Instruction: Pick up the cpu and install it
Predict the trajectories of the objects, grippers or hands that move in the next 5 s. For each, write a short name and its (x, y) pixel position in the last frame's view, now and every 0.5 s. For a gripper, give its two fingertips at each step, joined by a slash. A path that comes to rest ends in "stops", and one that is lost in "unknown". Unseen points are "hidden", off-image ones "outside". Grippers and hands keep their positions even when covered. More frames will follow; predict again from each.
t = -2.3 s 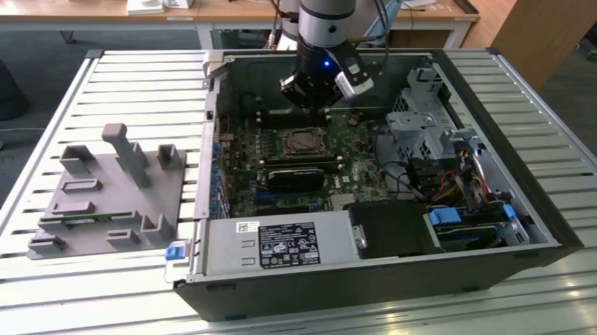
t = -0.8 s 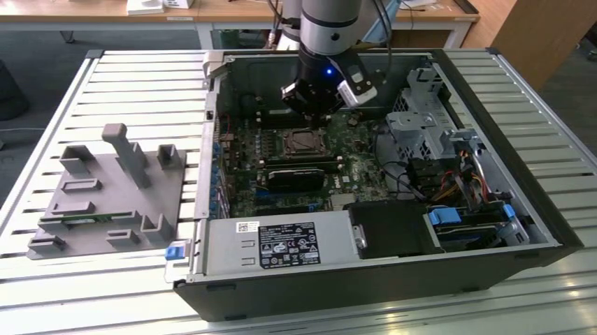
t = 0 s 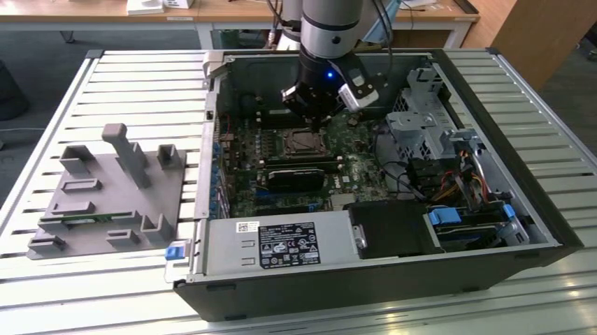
gripper: (315, 141)/(315, 141) (315, 141)/(315, 141) (315, 143)/(315, 143) (316, 145)/(316, 145) (314, 146)/(314, 146) (314, 147)/(314, 147) (315, 151)/(315, 151) (310, 154)/(310, 154) (304, 155)/(304, 155) stops

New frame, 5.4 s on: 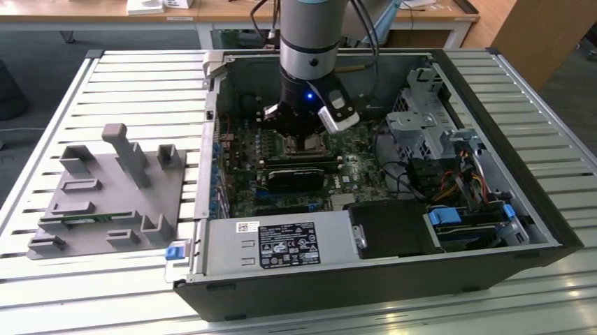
gripper: (301, 158)/(301, 159) (301, 160)/(301, 160) (301, 162)/(300, 162) (296, 163)/(296, 163) (295, 165)/(295, 165) (295, 164)/(295, 164) (294, 165)/(294, 165) (292, 166)/(292, 166) stops

